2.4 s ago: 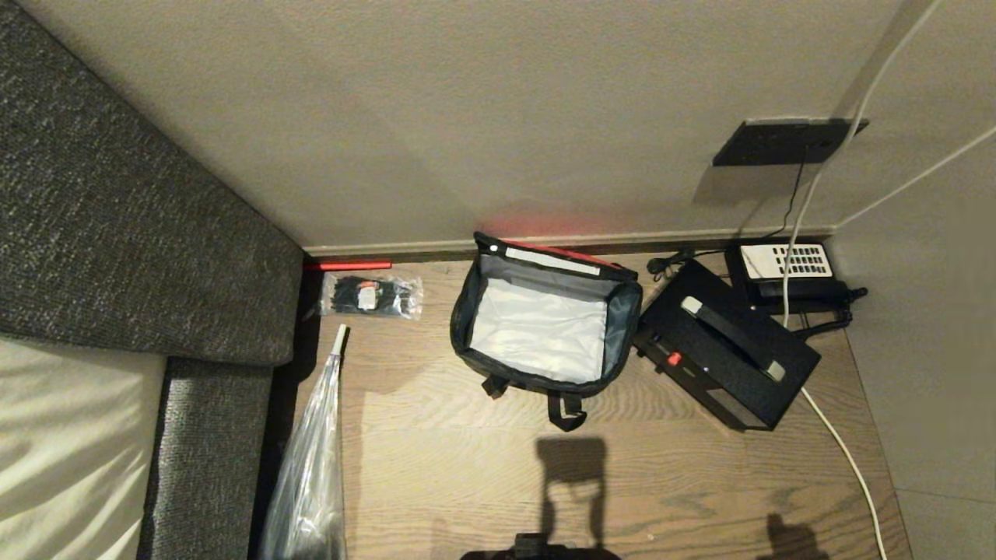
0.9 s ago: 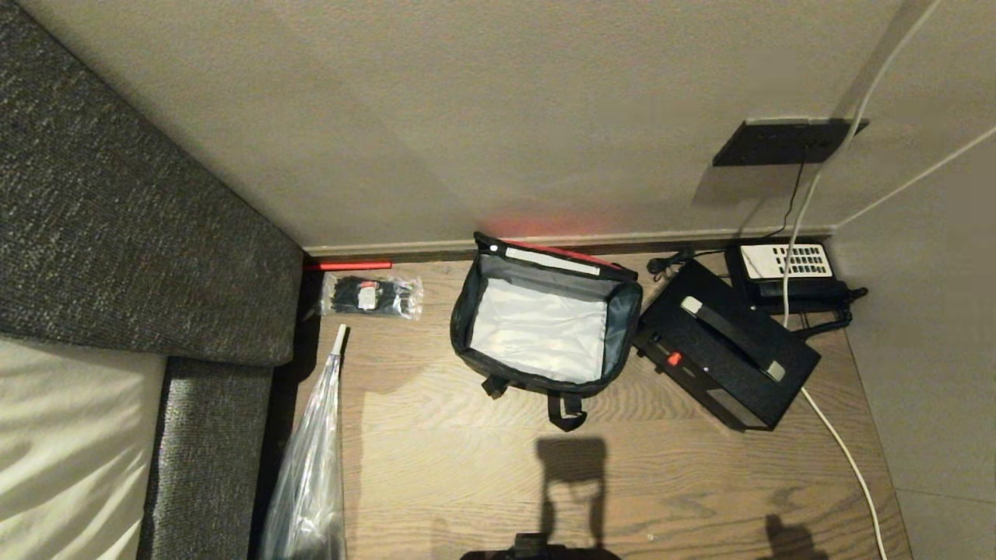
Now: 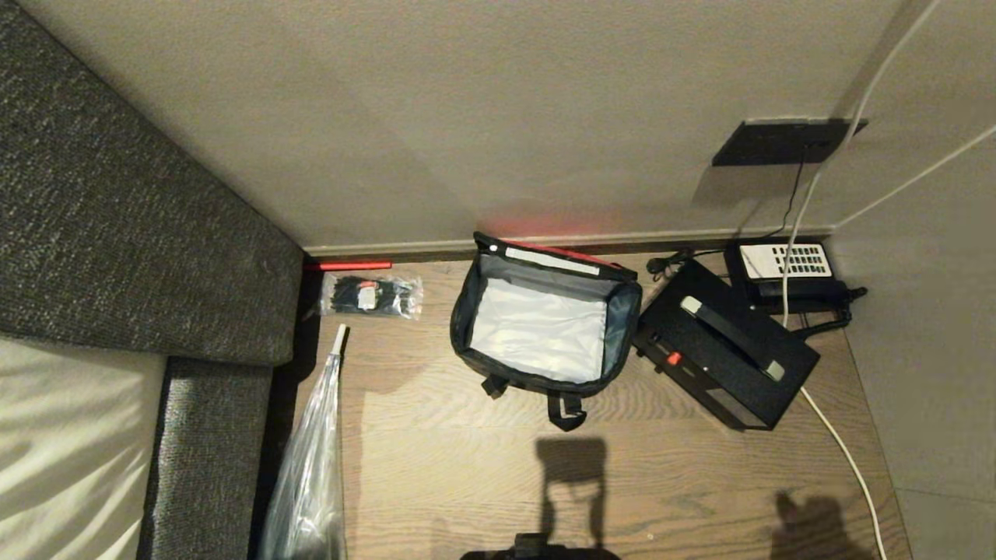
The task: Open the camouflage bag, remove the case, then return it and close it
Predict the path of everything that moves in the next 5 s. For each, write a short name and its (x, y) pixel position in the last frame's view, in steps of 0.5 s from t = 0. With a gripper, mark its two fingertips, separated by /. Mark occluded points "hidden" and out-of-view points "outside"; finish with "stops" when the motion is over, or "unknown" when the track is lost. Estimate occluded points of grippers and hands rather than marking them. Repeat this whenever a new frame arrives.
robot's right gripper: outside (870, 300)/(915, 304) (773, 310)/(834, 288) (740, 316)/(798, 277) (733, 314)/(786, 275) (732, 327)/(783, 291) (727, 327)/(778, 293) (734, 311)/(785, 280) (734, 309)/(786, 280) (747, 303)/(770, 290) (759, 293)/(764, 291)

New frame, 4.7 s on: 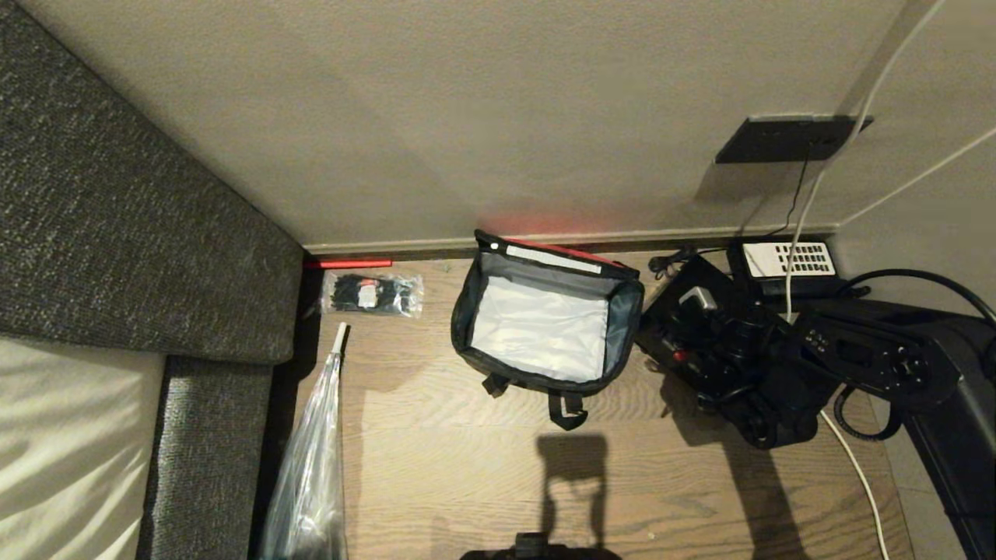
black case with handle: (728, 344) (734, 338) (750, 324) (760, 298) (751, 276) (718, 263) (668, 257) (626, 260) (590, 263) (557, 268) (555, 289)
robot's right gripper: (756, 298)/(761, 295) (765, 286)/(770, 283) (797, 271)/(802, 267) (821, 230)/(826, 225) (814, 194)/(821, 188) (771, 173)/(777, 167) (717, 175)/(723, 169) (652, 189)/(657, 183) (603, 195)/(607, 189) (565, 201)/(569, 195) (561, 227)/(564, 222)

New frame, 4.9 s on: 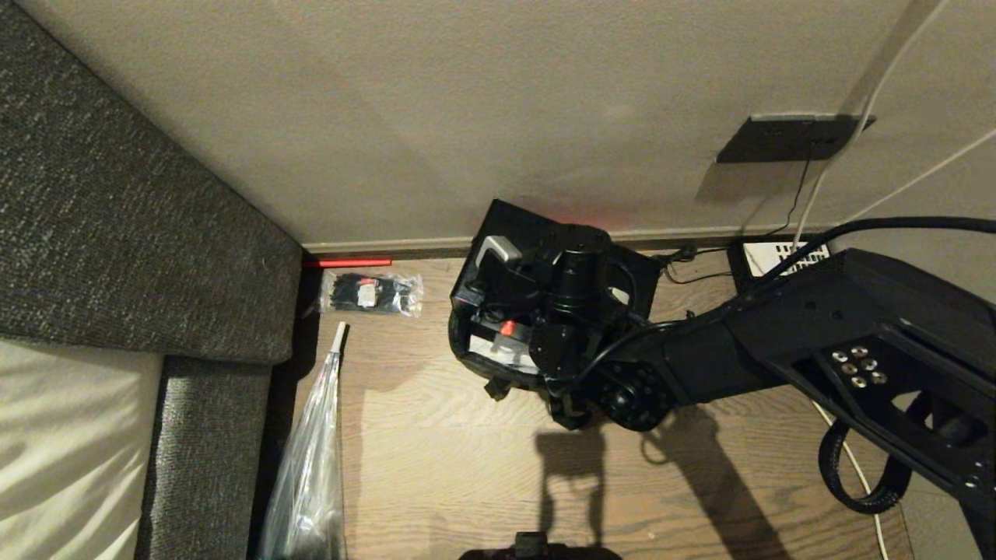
black case with handle: (552, 288) (569, 297) (563, 298) (561, 308) (562, 317) (566, 321) (571, 325) (560, 333) (560, 342) (556, 354) (552, 366)
camouflage bag: (545, 324) (552, 329) (552, 331) (552, 331) (553, 332) (555, 333) (557, 334) (553, 336) (557, 341) (555, 348) (553, 356)
robot's right gripper: (560, 226)/(563, 220) (573, 233)/(576, 227) (570, 232)/(573, 226) (560, 246)/(563, 240) (563, 250)/(565, 244) (575, 251)/(578, 245) (571, 263)/(573, 258) (559, 277)/(562, 271) (557, 286)/(560, 281) (547, 303)/(549, 298) (546, 324)/(547, 320)

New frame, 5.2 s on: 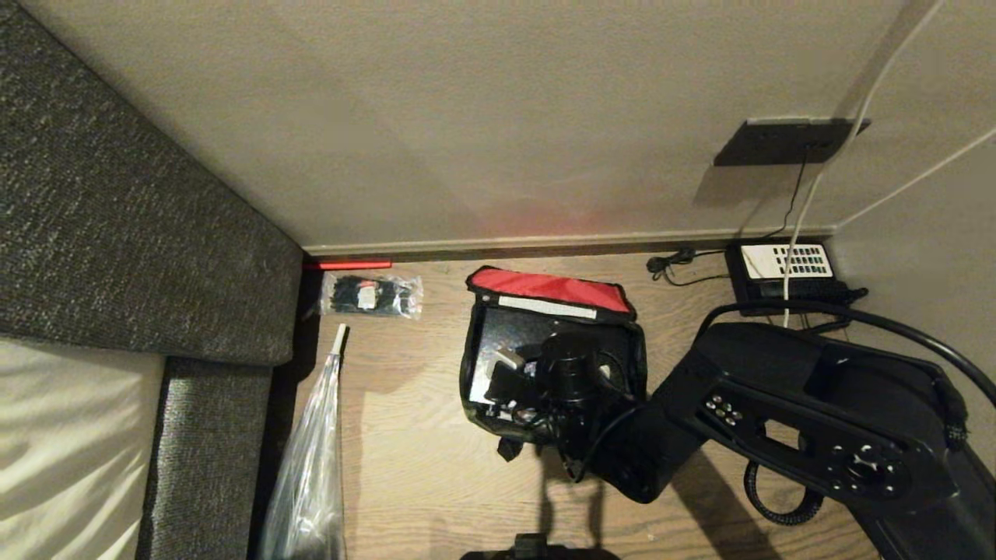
black case with handle: (551, 370) (551, 370) (551, 370) (551, 370) (551, 370) (551, 370) (551, 370) (551, 381) (552, 400) (555, 396) (558, 386)
camouflage bag: (552, 359) (552, 359) (552, 359) (552, 359) (552, 359) (552, 359) (552, 359) (553, 370) (555, 387) (558, 381) (561, 366)
robot's right gripper: (544, 335)/(550, 320) (550, 373)/(563, 330) (623, 350)/(624, 349) (884, 407)/(886, 406) outside outside stops

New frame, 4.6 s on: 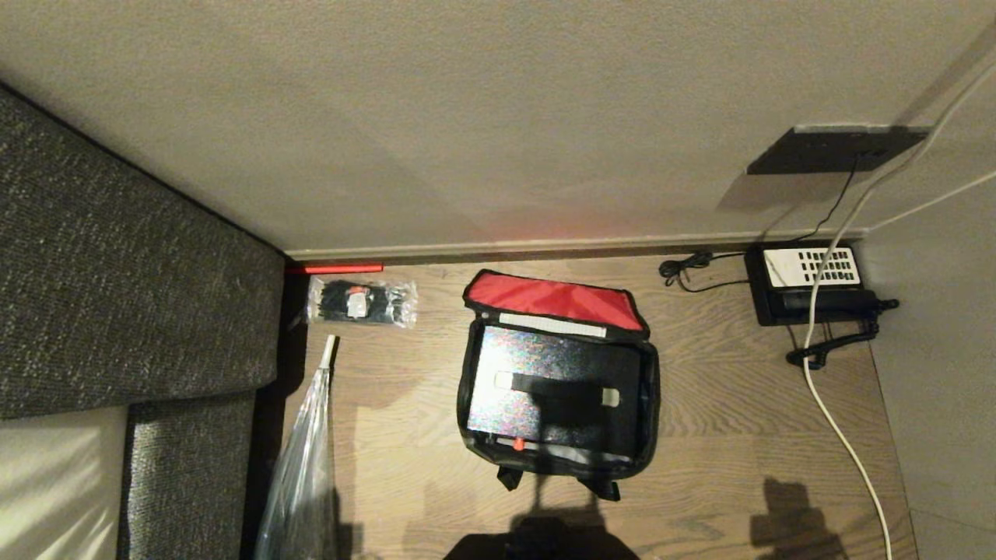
black case with handle: (556, 394) (559, 383) (563, 374) stops
camouflage bag: (559, 378) (562, 363) (567, 349) stops
robot's right gripper: outside outside outside outside outside outside (730, 316)/(747, 332) (710, 234)/(717, 277) (681, 221)/(686, 271) (648, 226)/(657, 277) (634, 215)/(647, 262)

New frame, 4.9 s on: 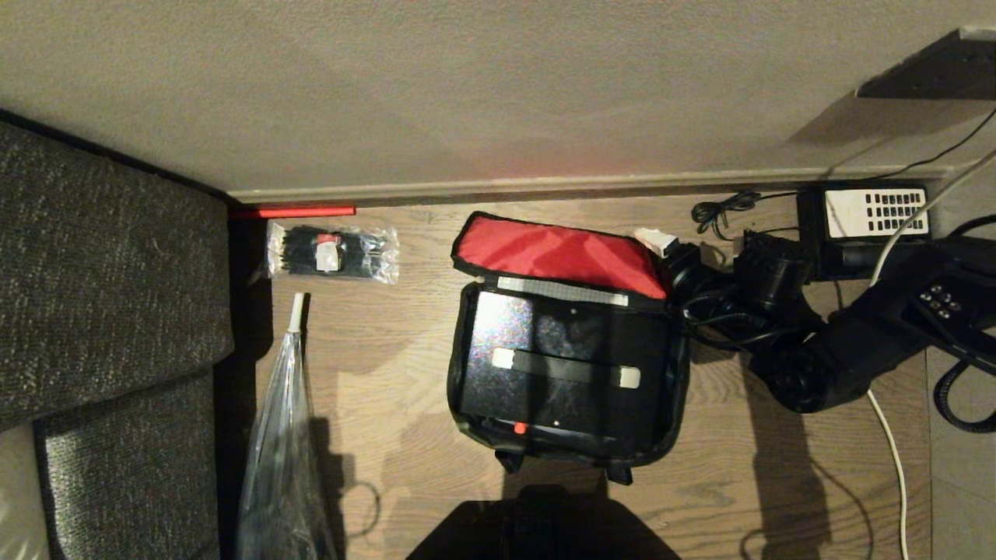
camouflage bag: (568, 345) (569, 345) (569, 345) (573, 339) (578, 323) (575, 344) (570, 366) (564, 375) stops
robot's right gripper: (634, 215)/(645, 262) (644, 223)/(652, 254) (659, 238)/(659, 239) (673, 224)/(673, 226) (683, 276)/(683, 277) (707, 356)/(707, 355) (705, 431)/(708, 418) (714, 479)/(719, 442) (737, 515)/(740, 464) (763, 438)/(769, 425) (906, 506)/(907, 505)

